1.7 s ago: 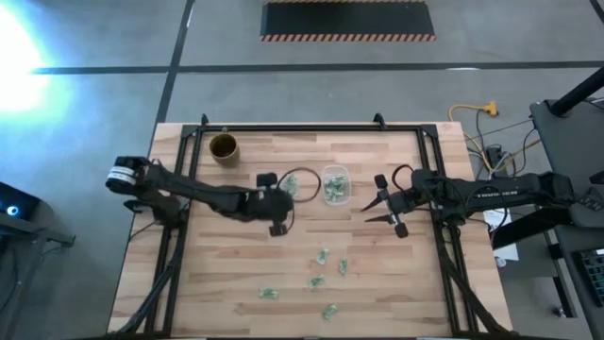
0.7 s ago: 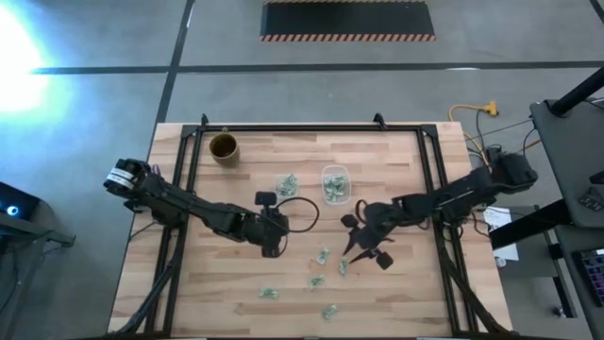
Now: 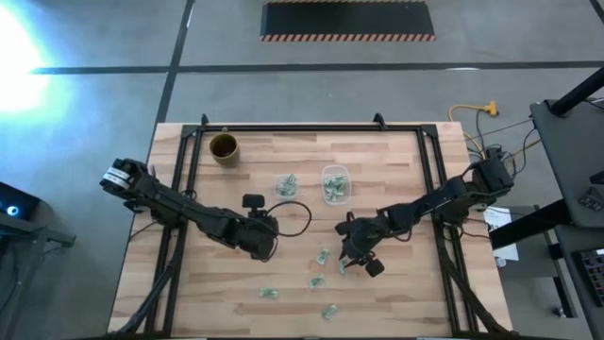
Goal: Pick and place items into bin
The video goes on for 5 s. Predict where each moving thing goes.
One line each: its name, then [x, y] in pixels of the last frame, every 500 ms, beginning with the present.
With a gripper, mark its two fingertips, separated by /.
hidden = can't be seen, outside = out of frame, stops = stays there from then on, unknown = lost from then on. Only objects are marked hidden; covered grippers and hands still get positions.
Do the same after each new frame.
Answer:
small green packet: [343, 266] [343, 267] [343, 268] [343, 267] [343, 262] [334, 224] [334, 190] [336, 184] stops
robot's left gripper: [272, 217]/[273, 225] [269, 215]/[270, 223] [268, 214]/[269, 222] [268, 213]/[269, 221] [269, 214]/[270, 221] [269, 214]/[271, 222] [269, 214]/[271, 221] [269, 214]/[270, 221] [269, 214]/[271, 221] [273, 225]/[275, 233] [276, 256]/[276, 264]
robot's right gripper: [345, 267]/[340, 260] [343, 267]/[338, 261] [345, 268]/[341, 262] [345, 265]/[343, 263] [343, 263]/[343, 263] [328, 225]/[328, 225] [333, 184]/[333, 184] [335, 181]/[335, 181] [334, 184]/[336, 178] [332, 195]/[332, 186] [333, 210]/[332, 202]

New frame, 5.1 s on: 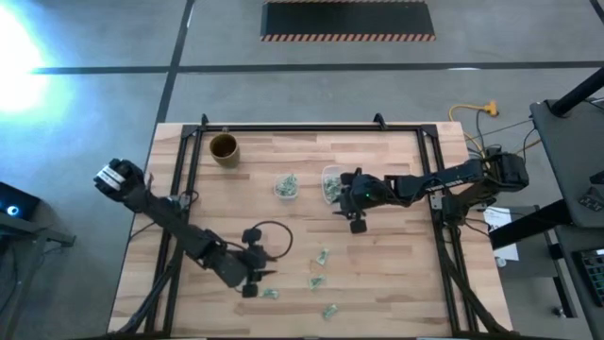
small green packet: [269, 294] [269, 294] [269, 294] [269, 293] [270, 293] [271, 292] [287, 241] [291, 201] [290, 182] stops
robot's left gripper: [276, 262]/[276, 270] [275, 281]/[274, 290] [274, 287]/[273, 296] [272, 291]/[271, 299] [272, 292]/[271, 296] [274, 290]/[274, 290] [289, 239]/[289, 239] [292, 197]/[292, 197] [291, 180]/[291, 180] stops

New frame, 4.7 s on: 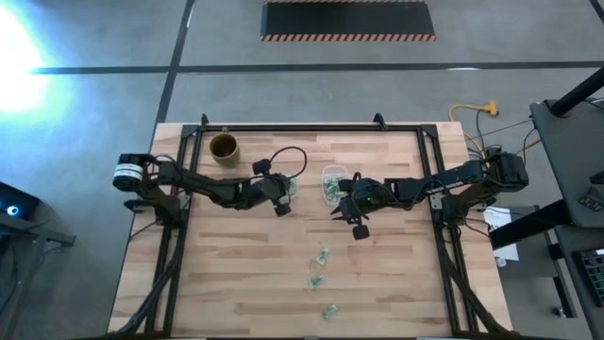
robot's left gripper: [289, 180]/[289, 180] [287, 177]/[289, 182] [290, 174]/[294, 182] [288, 203]/[290, 213] [286, 216]/[287, 227] stops
robot's right gripper: [332, 219]/[331, 215] [332, 219]/[331, 215] [332, 219]/[331, 215] [335, 237]/[333, 234] [329, 256]/[326, 251] [323, 263]/[318, 255] [324, 262]/[319, 255] [321, 257]/[319, 254] [319, 254]/[319, 254] [322, 257]/[318, 250] [323, 255]/[319, 248]

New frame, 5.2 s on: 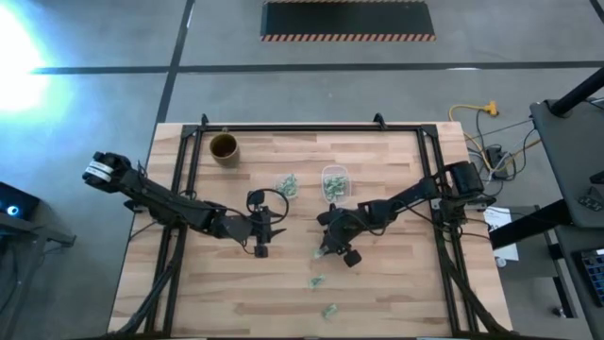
small green packet: [321, 252] [324, 231] [326, 210] [331, 194] [336, 182] stops
robot's right gripper: [323, 254]/[321, 249] [321, 249]/[321, 249] [322, 230]/[322, 230] [338, 182]/[338, 182] [339, 180]/[339, 180] [338, 186]/[339, 178] [336, 233]/[332, 225] [332, 273]/[326, 265] [323, 283]/[319, 276] stops

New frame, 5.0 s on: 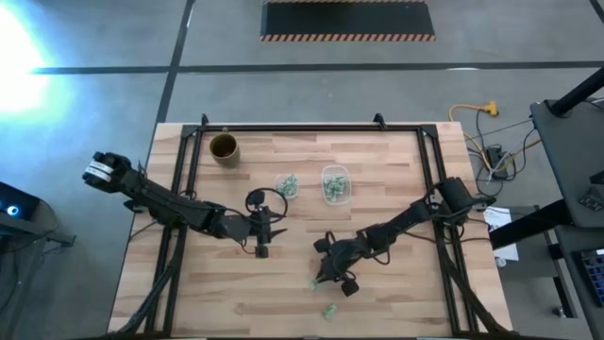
small green packet: [316, 281] [321, 247] [326, 218] [331, 200] [335, 186] stops
robot's left gripper: [285, 217]/[286, 227] [285, 217]/[286, 227] [285, 217]/[286, 227] [285, 217]/[286, 228] [285, 217]/[286, 228] [290, 227]/[290, 237] [301, 239]/[299, 250] [285, 228]/[285, 238] stops
robot's right gripper: [319, 283]/[317, 280] [320, 268]/[320, 268] [331, 204]/[331, 204] [339, 186]/[339, 186] [338, 188]/[338, 182] [335, 209]/[334, 198] [342, 256]/[338, 247] [343, 297]/[336, 289] [336, 319]/[328, 311] [331, 317]/[326, 310] [329, 311]/[325, 305]

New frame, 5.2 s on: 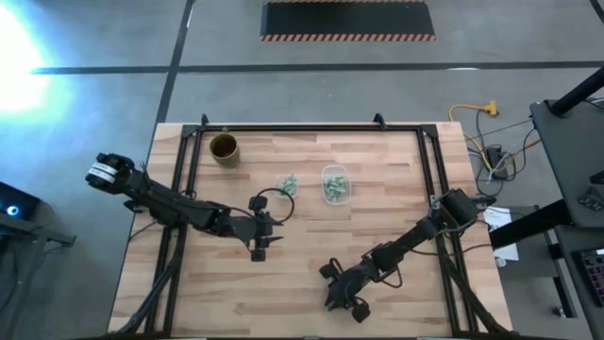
small green packet: [329, 307] [329, 292] [330, 223] [333, 205] [336, 187] stops
robot's left gripper: [282, 225]/[282, 236] [282, 225]/[282, 235] [286, 225]/[286, 235] [288, 222]/[288, 233] [285, 207]/[288, 217] [287, 205]/[289, 215] [289, 205]/[292, 215] [288, 192]/[290, 203] [279, 171]/[283, 181] [262, 165]/[266, 175] [246, 164]/[250, 173]
robot's right gripper: [328, 309]/[325, 305] [327, 292]/[327, 292] [328, 223]/[328, 223] [335, 187]/[335, 187] [336, 177]/[336, 177] [339, 181]/[338, 179] [336, 181]/[337, 171] [339, 184]/[339, 174] [357, 182]/[357, 172] [373, 182]/[374, 172] [377, 187]/[378, 177]

